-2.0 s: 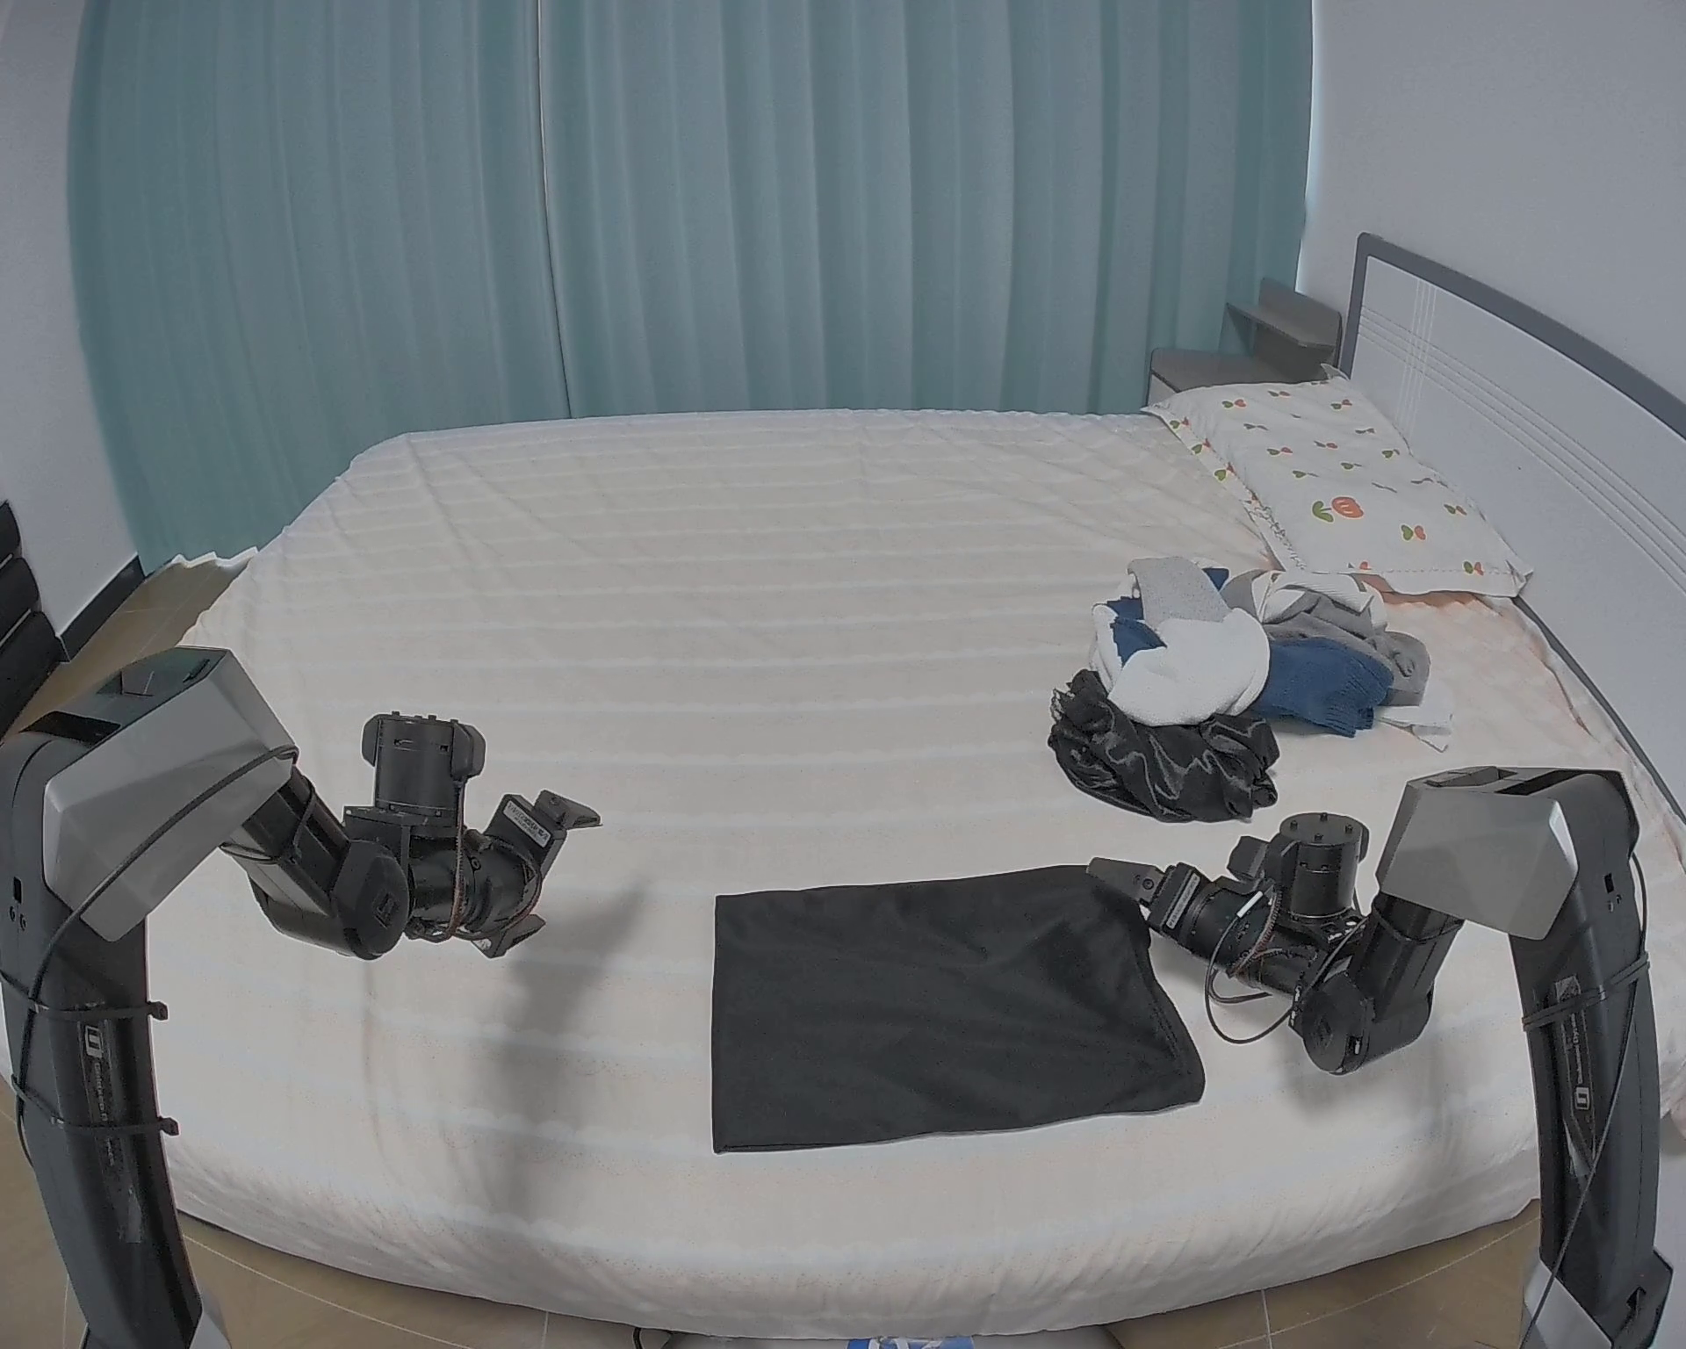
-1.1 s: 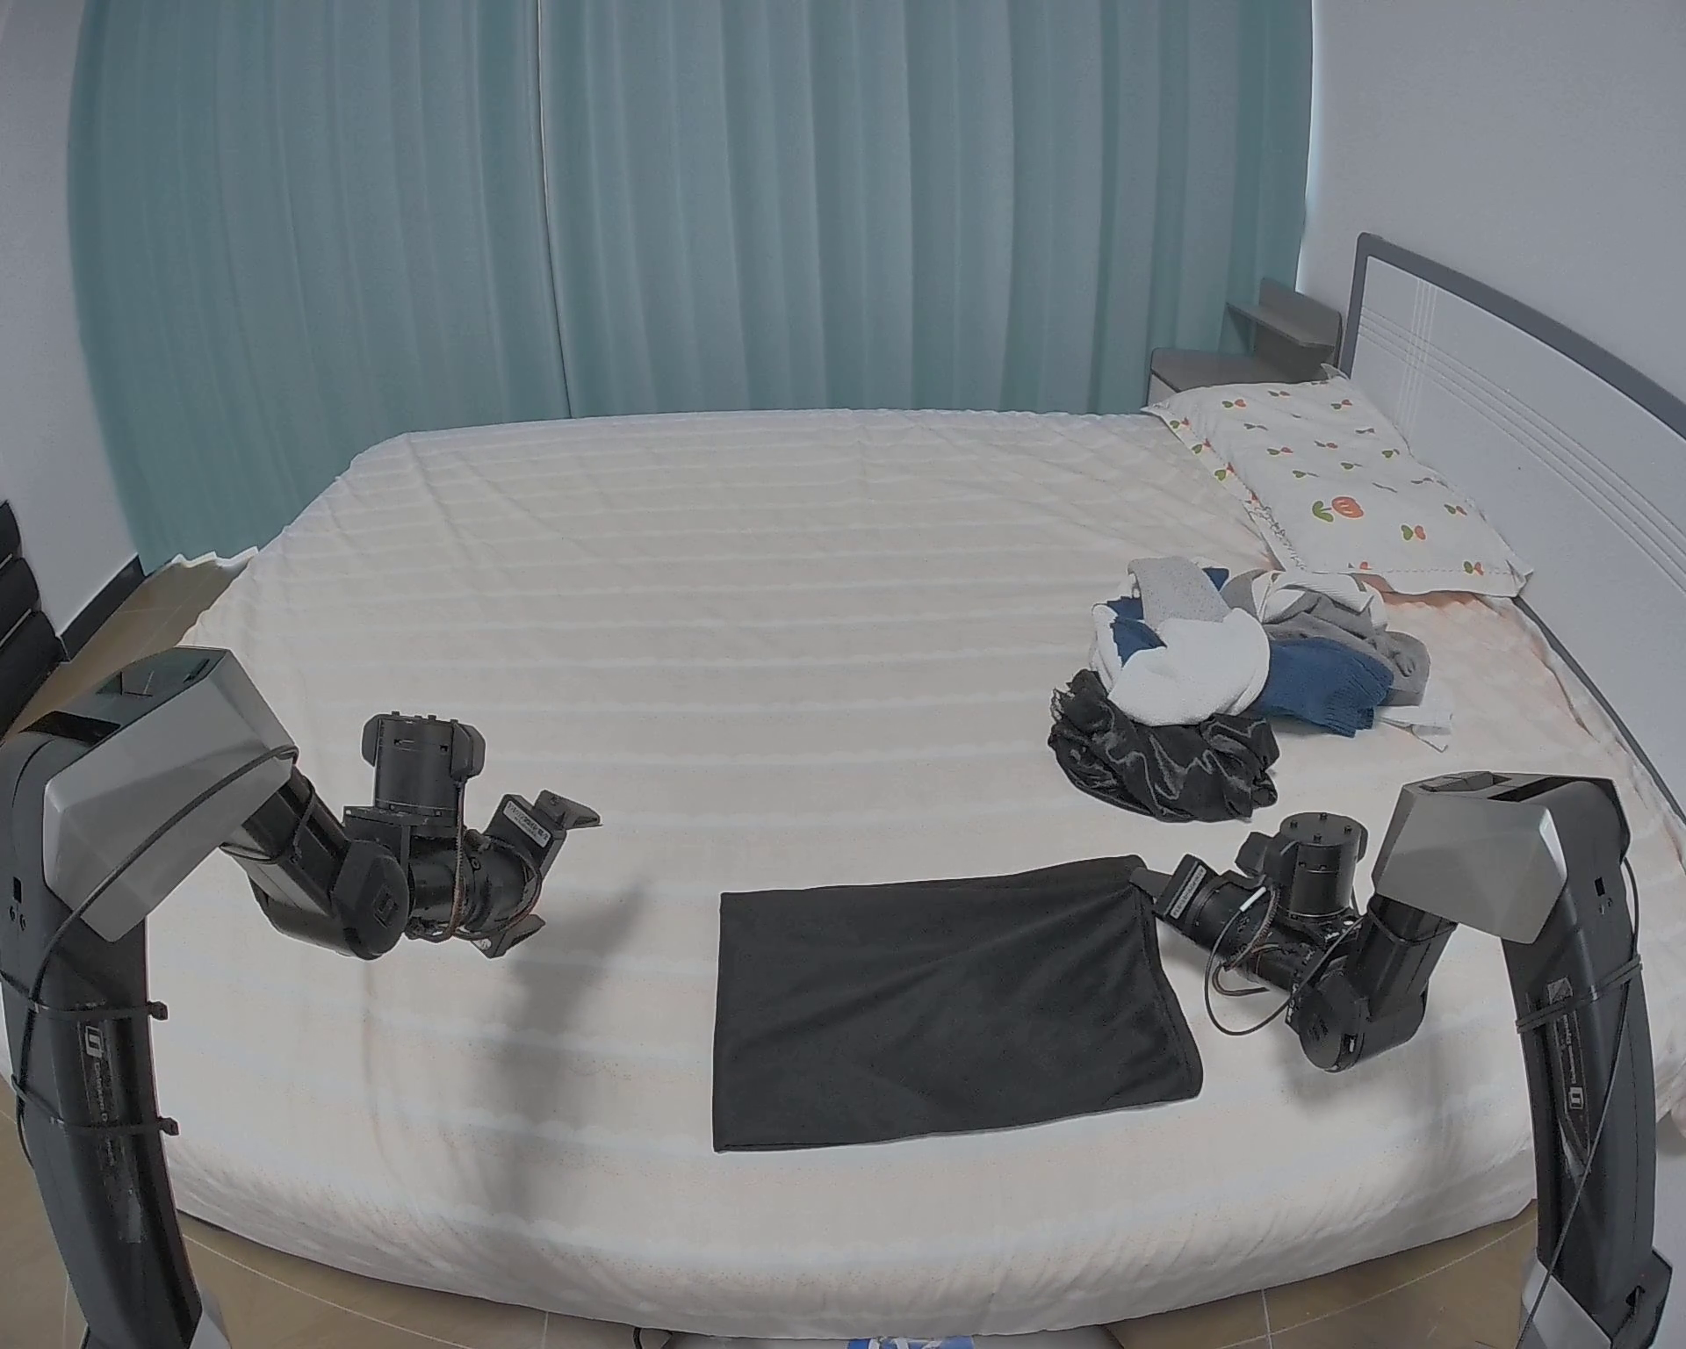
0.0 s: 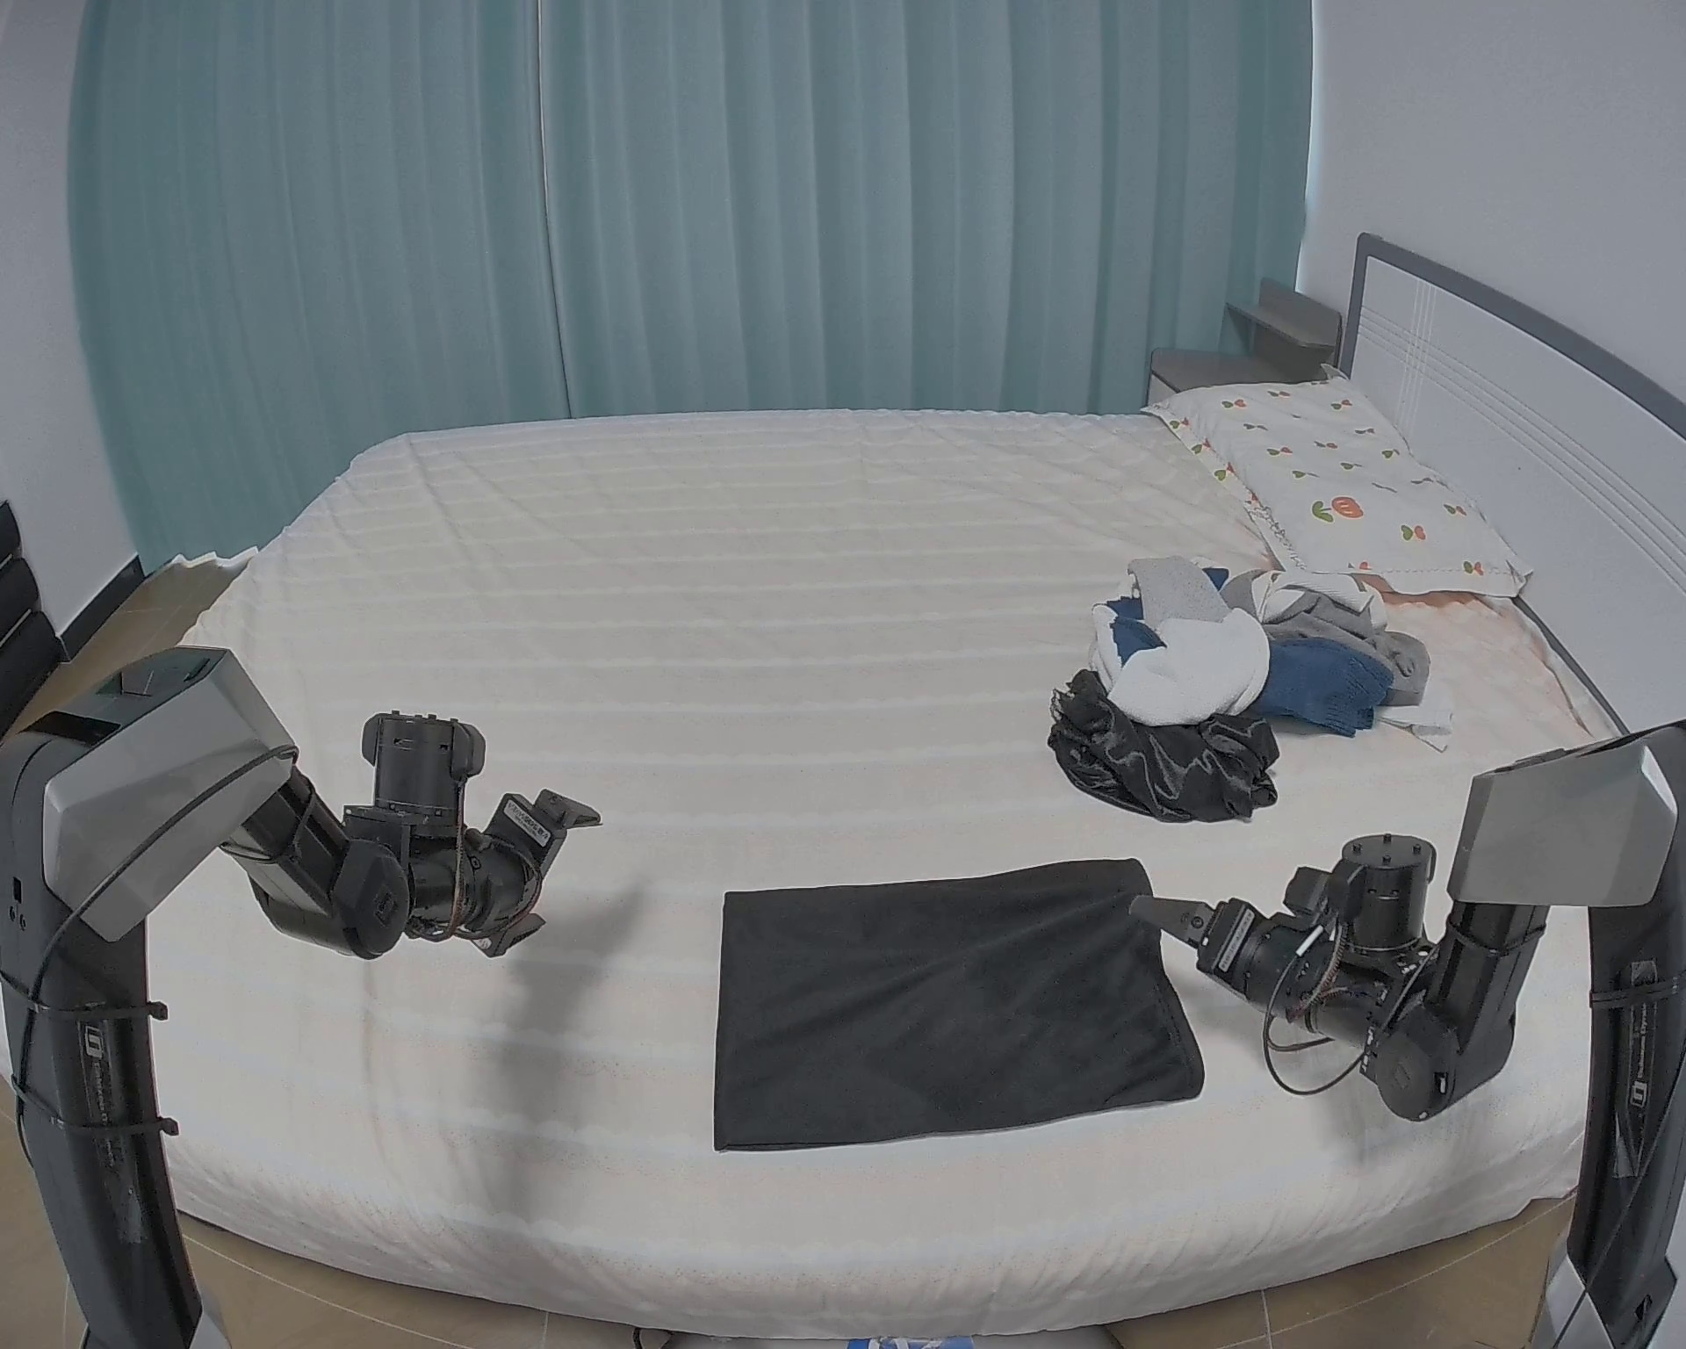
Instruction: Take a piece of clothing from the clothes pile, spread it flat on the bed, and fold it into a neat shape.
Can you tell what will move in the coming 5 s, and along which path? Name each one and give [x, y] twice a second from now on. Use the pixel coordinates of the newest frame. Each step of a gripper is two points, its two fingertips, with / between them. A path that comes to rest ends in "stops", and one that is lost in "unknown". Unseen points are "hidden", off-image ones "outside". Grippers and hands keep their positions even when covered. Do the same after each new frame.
folded black garment: [954, 1006] [951, 981] [948, 959] [954, 962] [954, 959] [878, 966] [833, 972] stops
robot's left gripper: [544, 916]/[597, 819] [544, 916]/[598, 819] [544, 916]/[597, 819] [544, 916]/[597, 819] [544, 915]/[597, 818] [544, 914]/[597, 817] [553, 918]/[616, 829] [581, 954]/[667, 895] [617, 980]/[707, 931] [651, 959]/[663, 952] [648, 951]/[654, 946]
robot's right gripper: [1139, 893]/[1202, 939] [1134, 978]/[1200, 1012] [1180, 1003]/[1184, 1005] [1188, 1008]/[1203, 1017] [1230, 906]/[1274, 971] [1234, 901]/[1277, 966] [1224, 911]/[1268, 975] stops

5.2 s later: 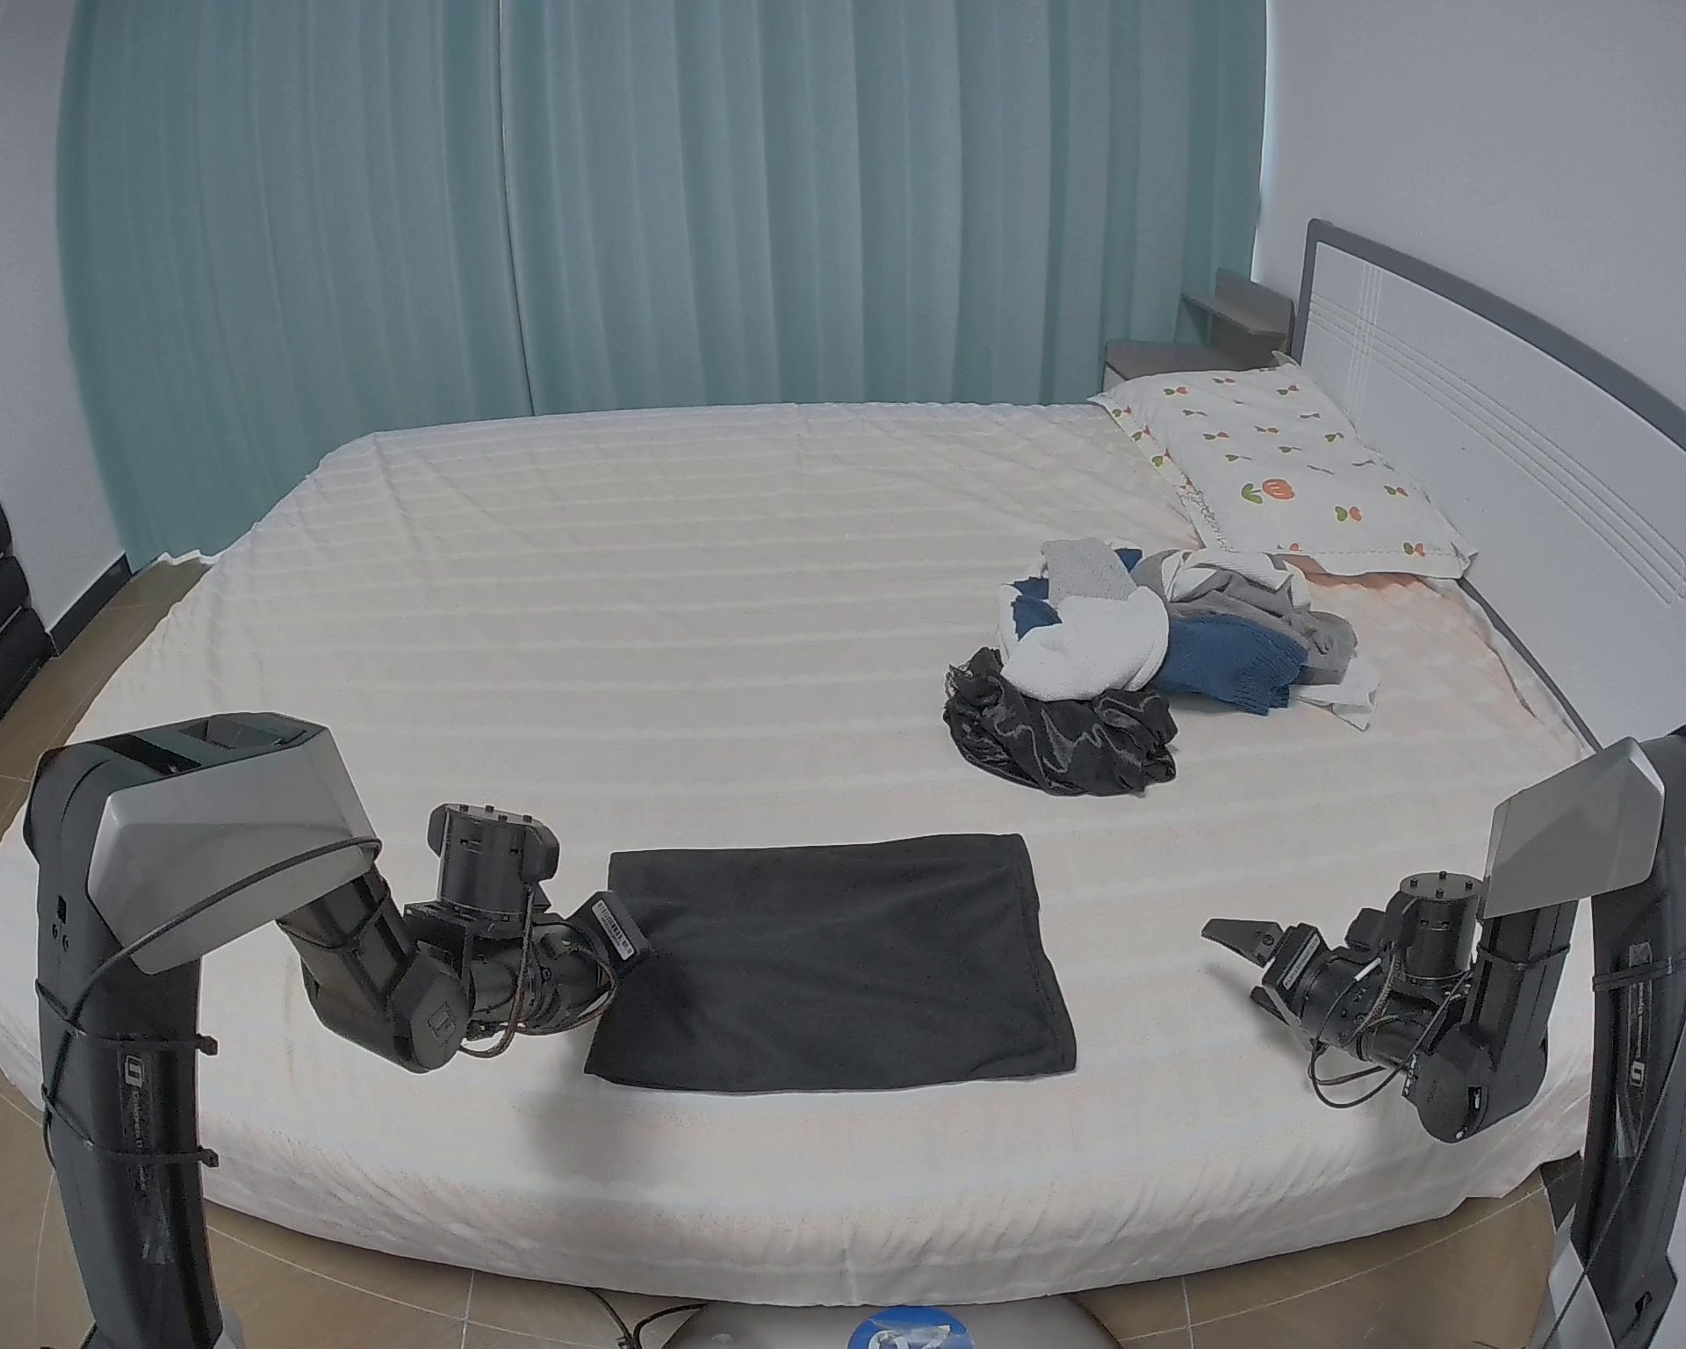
folded black garment: [830, 967] [826, 976] [822, 985] [818, 995] [817, 1006] stops
robot's left gripper: [646, 952]/[652, 947] [627, 952]/[633, 947] [614, 959]/[620, 954] [608, 973]/[614, 968] [606, 987]/[613, 981] [568, 977]/[650, 908] [597, 932]/[675, 865] [629, 905]/[633, 901] [613, 897]/[617, 893] [612, 904]/[617, 900] [598, 924]/[633, 894]
robot's right gripper: [1213, 918]/[1259, 982] [1211, 920]/[1257, 983] [1211, 919]/[1256, 983] [1212, 916]/[1257, 980] [1214, 911]/[1259, 975] [1161, 922]/[1213, 981] [1044, 975]/[1107, 1020] [1029, 997]/[1096, 1036] [998, 1025]/[1069, 1050] [1034, 1074]/[1040, 1075] [1018, 1066]/[1075, 1070]

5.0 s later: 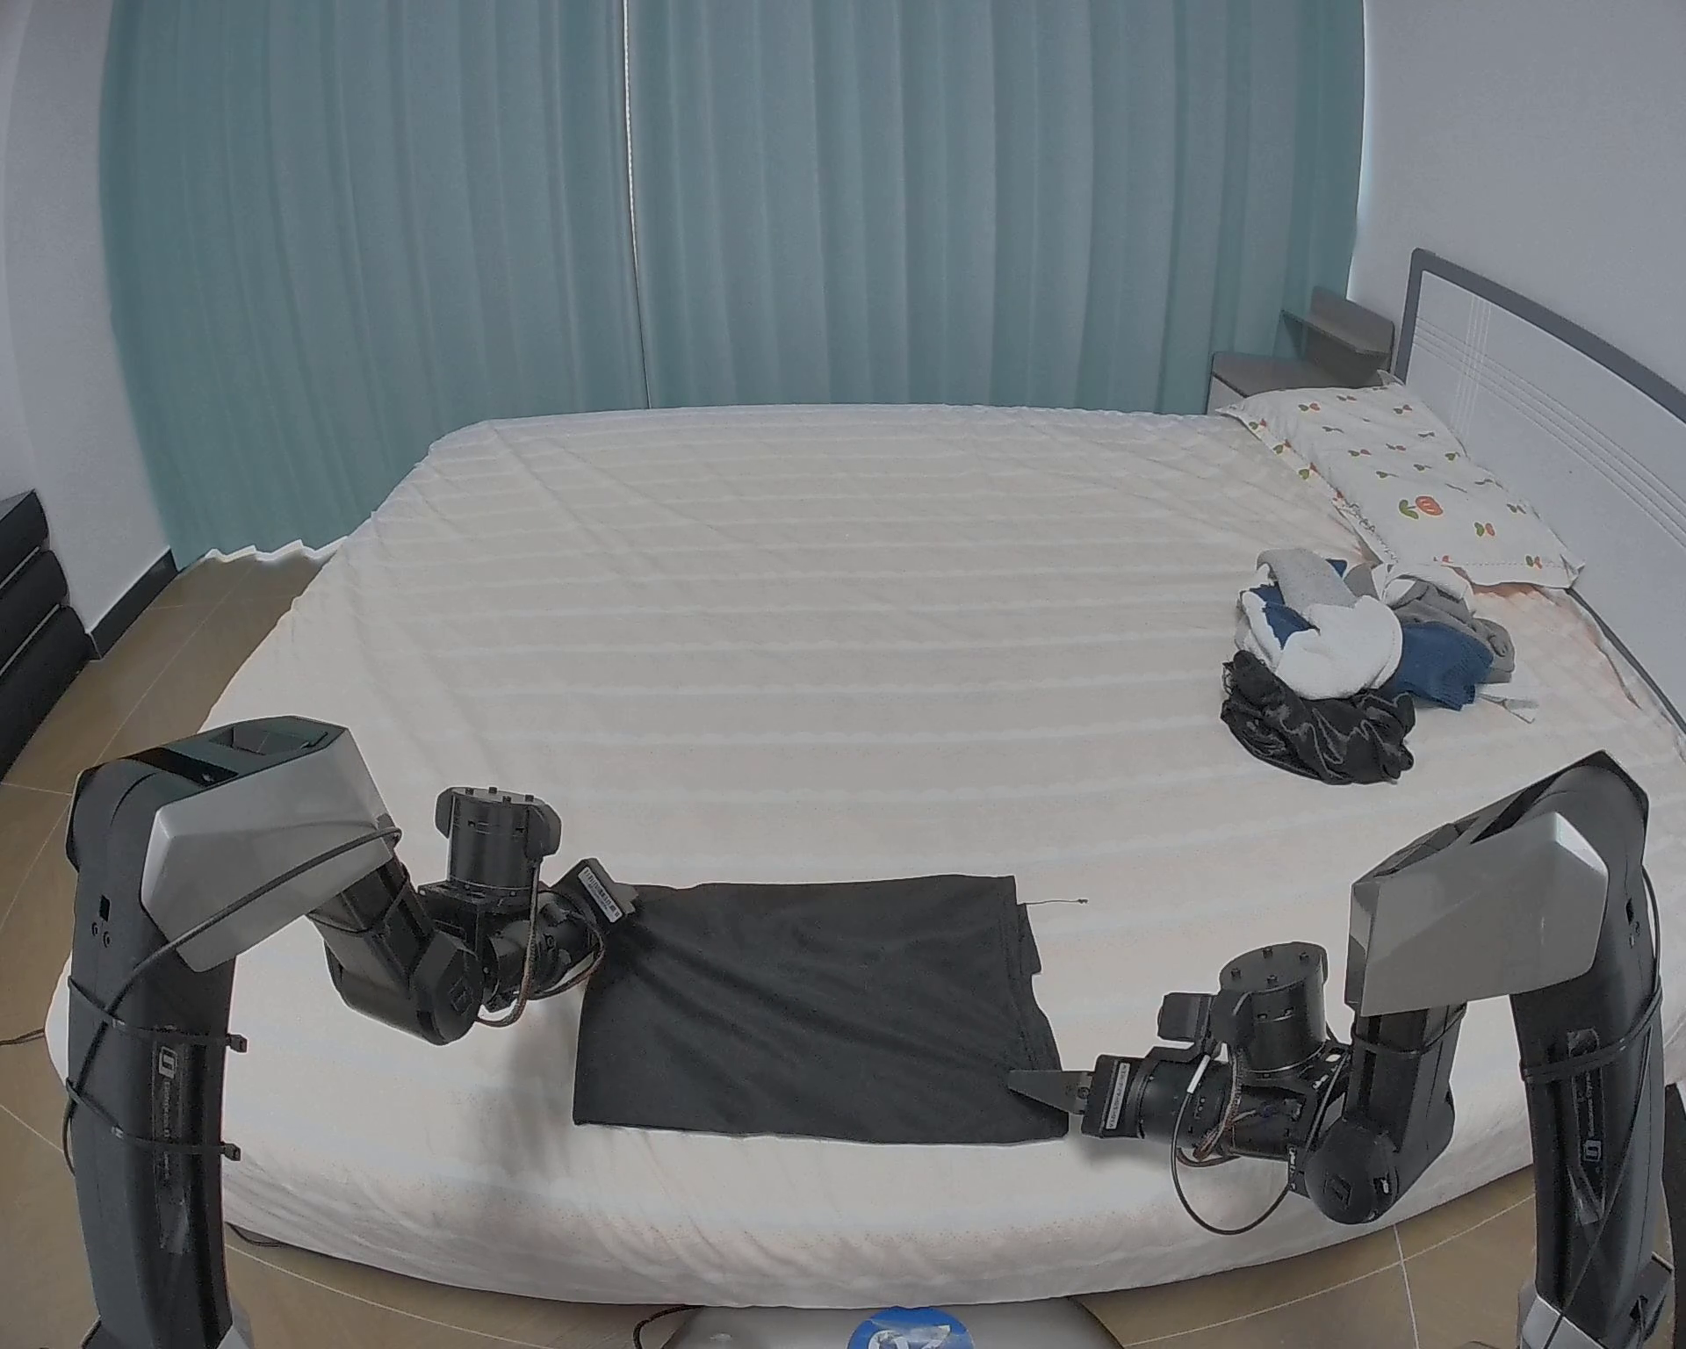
robot's left gripper: [598, 924]/[633, 894] [565, 940]/[631, 860] stops
robot's right gripper: [1018, 1066]/[1075, 1070] [1011, 930]/[1089, 957] [970, 833]/[1050, 870] [995, 850]/[999, 852] [1020, 835]/[1024, 837] [1031, 832]/[1035, 834] [975, 832]/[1053, 872] [994, 860]/[1003, 865] [1012, 843]/[1016, 845] [1023, 846]/[1027, 848] [1030, 845]/[1048, 855]

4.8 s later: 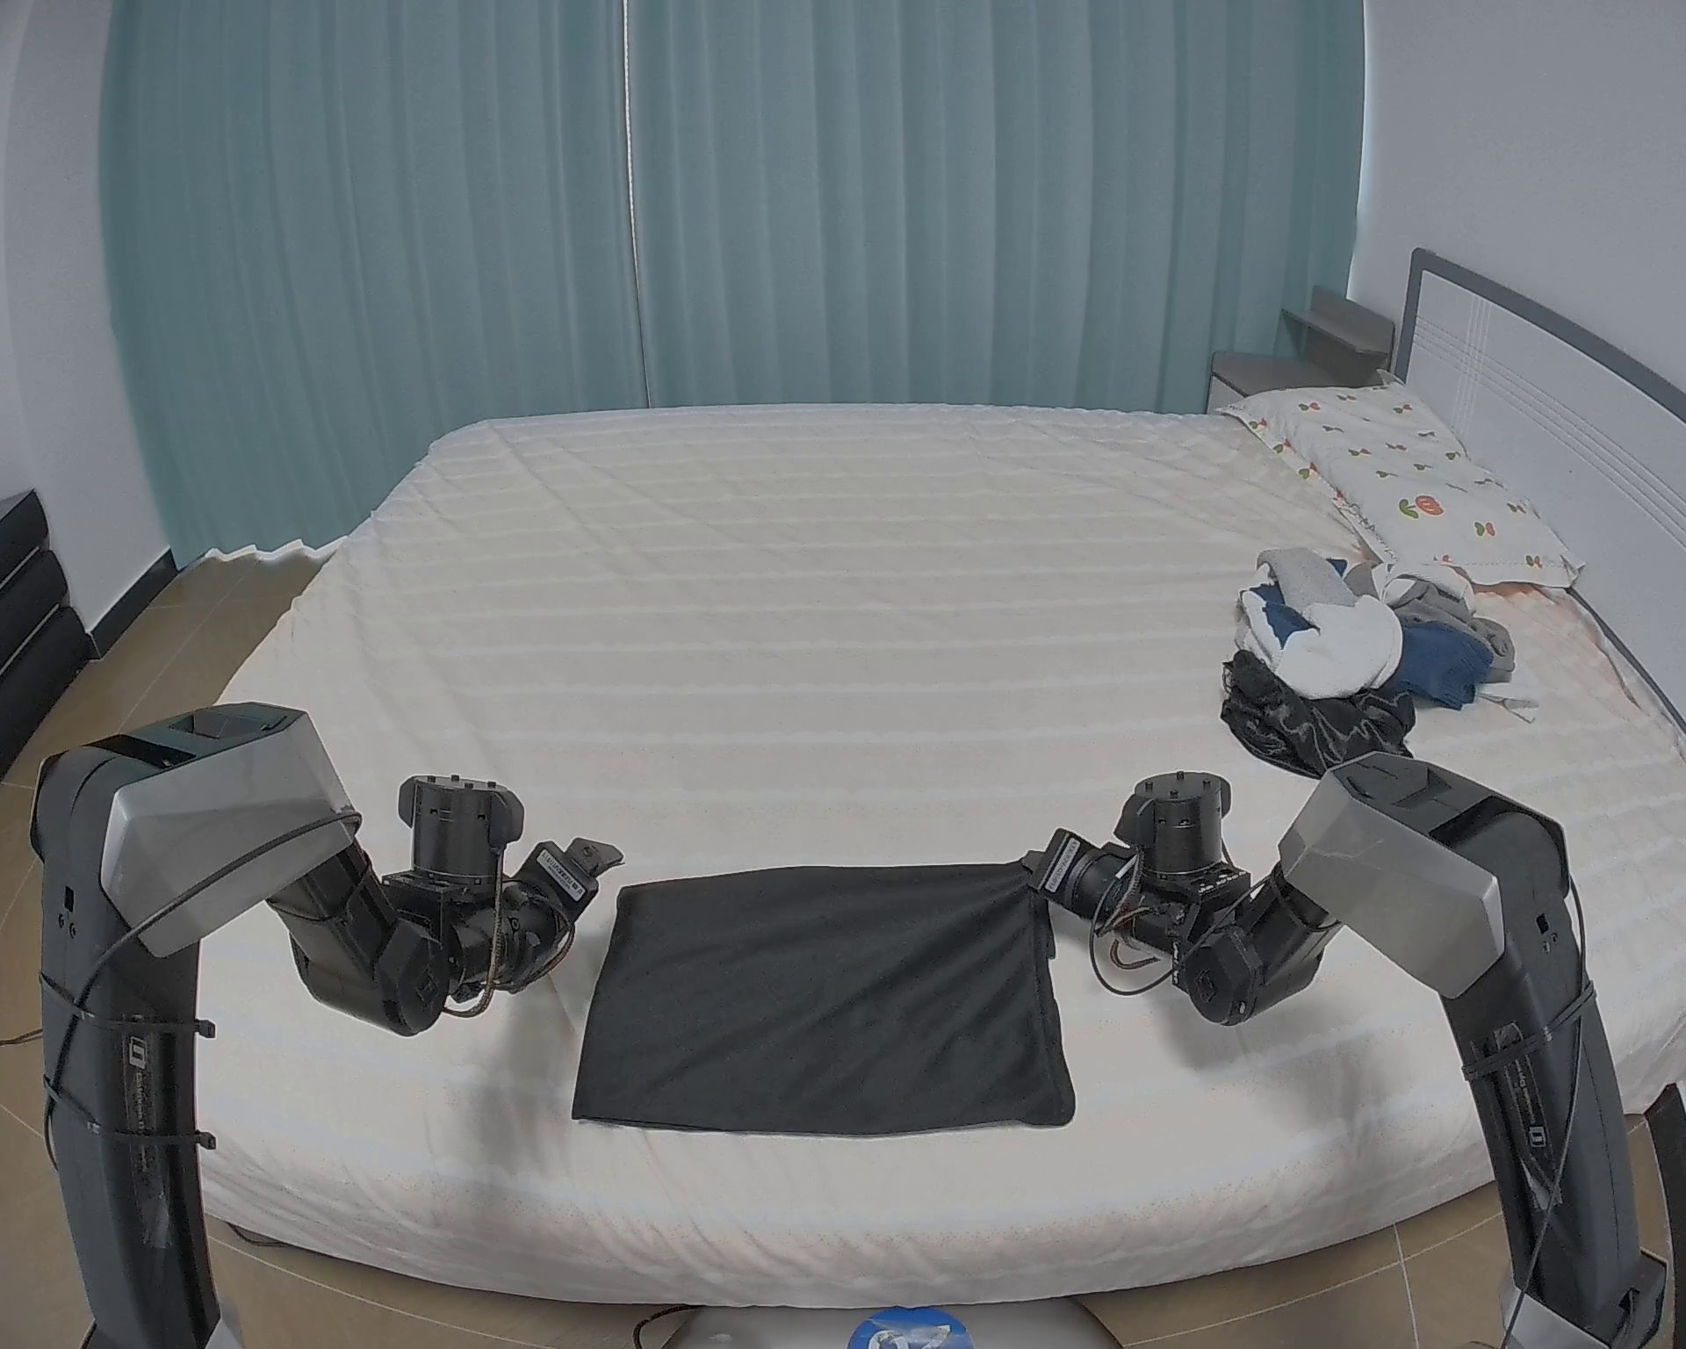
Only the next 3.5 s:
robot's left gripper: [555, 940]/[619, 857] [554, 940]/[618, 856] [523, 907]/[594, 828] [392, 827]/[479, 756] [198, 829]/[287, 773] [54, 942]/[149, 920] [25, 1096]/[123, 1113] [86, 1127]/[206, 1194]
robot's right gripper: [1035, 846]/[1040, 848] [1013, 823]/[1087, 868] [1123, 860]/[1201, 904] [1325, 828]/[1402, 861] [1493, 897]/[1563, 908] [1549, 1112]/[1627, 1073] [1579, 1136]/[1668, 1078] [1581, 1139]/[1671, 1075]

